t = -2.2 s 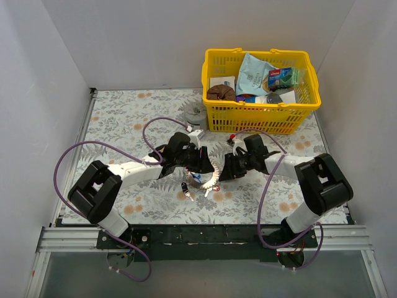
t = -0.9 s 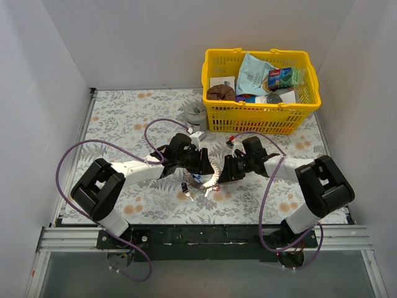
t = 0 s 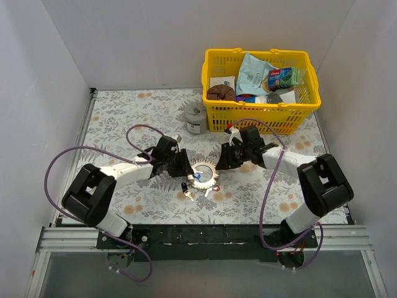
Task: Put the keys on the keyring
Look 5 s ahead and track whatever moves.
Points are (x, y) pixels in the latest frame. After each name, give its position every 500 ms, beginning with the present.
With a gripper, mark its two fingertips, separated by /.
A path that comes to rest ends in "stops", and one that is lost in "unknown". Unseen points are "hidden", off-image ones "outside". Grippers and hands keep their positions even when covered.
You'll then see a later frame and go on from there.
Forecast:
large metal keyring disc: (203, 174) (203, 172) (210, 177) (216, 185) (215, 184) (215, 184) (215, 184) (214, 185) (212, 188) (210, 192) (210, 192)
key with red tag: (213, 189) (209, 188) (203, 191) (203, 195) (203, 195) (203, 195) (204, 195) (203, 197) (199, 199) stops
key with blue tag: (197, 176) (198, 172) (200, 168) hidden hidden hidden (207, 179) hidden (203, 186) hidden hidden
robot's left gripper: (187, 174)/(193, 173) (187, 171)/(193, 169) (200, 164)/(206, 163) (206, 167)/(216, 166) (194, 158)/(206, 157) (190, 184)/(199, 181) (192, 184)/(201, 181) (193, 185)/(201, 181) (194, 183)/(202, 180) (194, 181)/(202, 179) (189, 179)/(197, 177)
robot's right gripper: (216, 168)/(220, 167) (216, 173)/(219, 172) (209, 190)/(212, 189) (204, 185)/(207, 184) (204, 183)/(208, 181) (205, 189)/(209, 185) (205, 190)/(209, 185) (204, 197)/(208, 190) (204, 195)/(204, 195) (202, 191)/(202, 191) (199, 190)/(202, 186)

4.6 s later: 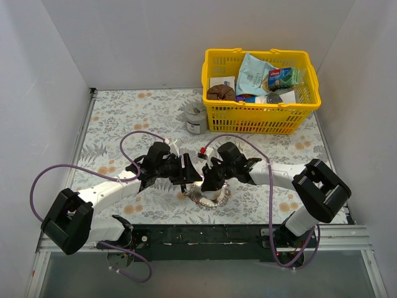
large metal keyring disc: (210, 192) (210, 192) (211, 192) (212, 191) (212, 191) (212, 191) (212, 191) (209, 190) (210, 185) (198, 188) (187, 192)
key with red tag: (197, 200) (197, 200) (197, 200) (198, 201) (198, 201) (198, 201) (197, 201) (195, 199) (196, 184) (195, 185) (194, 191)
key with blue tag: hidden hidden hidden hidden hidden hidden hidden hidden (205, 176) (187, 179) (171, 182)
blue tag with white label: hidden hidden hidden hidden hidden hidden hidden hidden (210, 178) (205, 176) (201, 174)
robot's left gripper: (193, 181)/(202, 179) (188, 181)/(196, 178) (186, 198)/(192, 195) (189, 201)/(196, 198) (188, 197)/(194, 196) (188, 193)/(194, 192) (184, 187)/(190, 185) (182, 183)/(188, 182) (181, 164)/(190, 165) (182, 152)/(190, 162) (188, 153)/(195, 161)
robot's right gripper: (201, 190)/(202, 188) (198, 191)/(201, 186) (195, 197)/(197, 193) (195, 200)/(197, 196) (194, 200)/(196, 197) (194, 200)/(195, 197) (194, 201)/(194, 201) (189, 194)/(189, 194) (194, 178)/(194, 178) (195, 162)/(195, 162) (197, 160)/(197, 160)

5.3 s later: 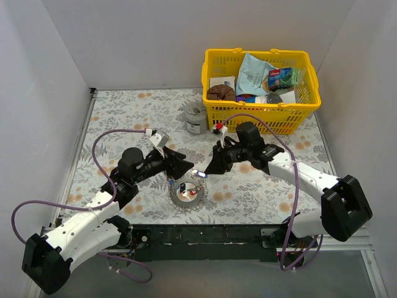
large metal keyring disc: (187, 192) (187, 192) (187, 192) (192, 190) (211, 178) (222, 173) (220, 178) (208, 185) stops
key with black tag: (184, 191) (184, 191) (184, 191) (191, 192) (213, 197) (220, 198) (222, 199) (224, 200) stops
key with red tag: (194, 191) (194, 191) (193, 191) (195, 184) (200, 171) hidden hidden (201, 187) stops
key with blue tag: (171, 182) (171, 182) (171, 182) (179, 184) (210, 185) (230, 180) (236, 177) (230, 177) stops
blue tag with white label: (201, 174) (201, 174) (201, 174) (201, 174) hidden (239, 171) (241, 174) hidden (201, 165) (201, 165) hidden
robot's left gripper: (186, 156)/(194, 163) (184, 167)/(192, 171) (184, 168)/(192, 171) (183, 167)/(192, 171) (182, 169)/(191, 173) (182, 170)/(191, 174) (182, 170)/(191, 174) (181, 170)/(191, 173) (182, 170)/(191, 173) (178, 180)/(186, 180) (179, 186)/(186, 185)
robot's right gripper: (204, 172)/(206, 169) (207, 190)/(212, 186) (203, 190)/(206, 186) (204, 182)/(204, 182) (217, 163)/(217, 163) (232, 158)/(232, 158) (210, 157)/(210, 157) (193, 168)/(197, 160) (202, 168)/(208, 159) (203, 179)/(205, 172) (195, 190)/(197, 185)

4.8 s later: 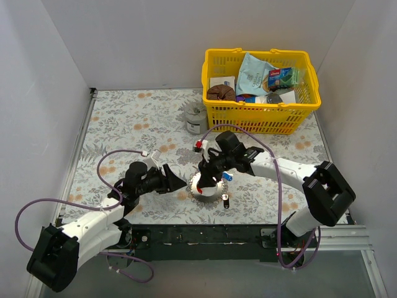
robot's left gripper: (179, 184)/(186, 183) (179, 188)/(186, 186) (179, 186)/(186, 184) (179, 181)/(185, 181) (178, 181)/(185, 181) (177, 182)/(185, 181) (177, 181)/(184, 180) (176, 180)/(184, 180) (175, 181)/(183, 181) (174, 180)/(182, 180) (173, 175)/(180, 176)
robot's right gripper: (197, 186)/(199, 180) (194, 190)/(196, 185) (194, 187)/(197, 183) (189, 191)/(192, 186) (188, 194)/(191, 190) (189, 192)/(189, 192) (187, 191)/(189, 187) (187, 190)/(189, 187) (186, 192)/(188, 188) (187, 191)/(187, 191) (184, 187)/(184, 187)

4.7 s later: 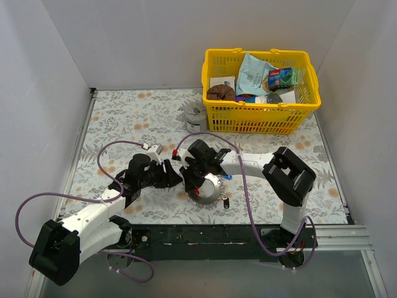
large metal keyring disc: (205, 189) (197, 187) (191, 186) (193, 184) (197, 186) (203, 186) (203, 186) (199, 185) (197, 183) (197, 173) (189, 157)
key with red tag: (196, 191) (188, 183) (182, 175) (184, 171) (186, 175) (189, 178) (189, 176) (187, 175) (182, 175) (180, 166) (173, 154)
key with blue tag: (227, 176) (214, 179) (201, 182) (189, 189) hidden hidden hidden hidden (181, 189) hidden (175, 165)
robot's left gripper: (174, 179)/(182, 179) (171, 167)/(179, 169) (174, 160)/(183, 167) (184, 163)/(189, 175) (186, 164)/(187, 176) (192, 167)/(192, 174) (194, 168)/(194, 172) (195, 168)/(195, 170) (192, 165)/(193, 167) (190, 153)/(190, 155) (181, 134)/(182, 134)
robot's right gripper: (186, 190)/(186, 190) (181, 179)/(181, 179) (187, 168)/(187, 168) (190, 164)/(190, 164) (193, 169)/(193, 169) (194, 170)/(194, 170) (194, 171)/(194, 171) (197, 170)/(195, 164) (199, 157)/(199, 145) (197, 155)/(198, 145) (182, 144)/(186, 138)

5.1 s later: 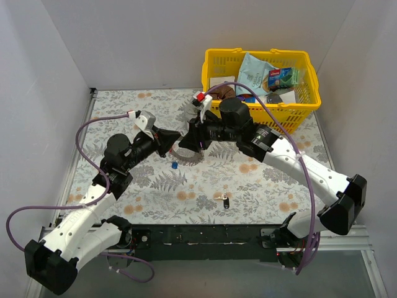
large metal keyring disc: (187, 153) (185, 151) (183, 149) (181, 147) (182, 146) (181, 147) (181, 148) (183, 149) (186, 150) (188, 150) (190, 151)
key with blue tag: (175, 165) (175, 164) (175, 164) (174, 163) (175, 163) (174, 166) (176, 166) hidden (184, 162) stops
robot's right gripper: (179, 144)/(183, 139) (179, 139)/(184, 135) (178, 139)/(185, 133) (177, 139)/(183, 133) (178, 135)/(185, 130) (180, 134)/(180, 134) (184, 136)/(184, 136) (185, 137)/(185, 137) (188, 142)/(188, 142) (188, 143)/(188, 143) (190, 144)/(190, 144)

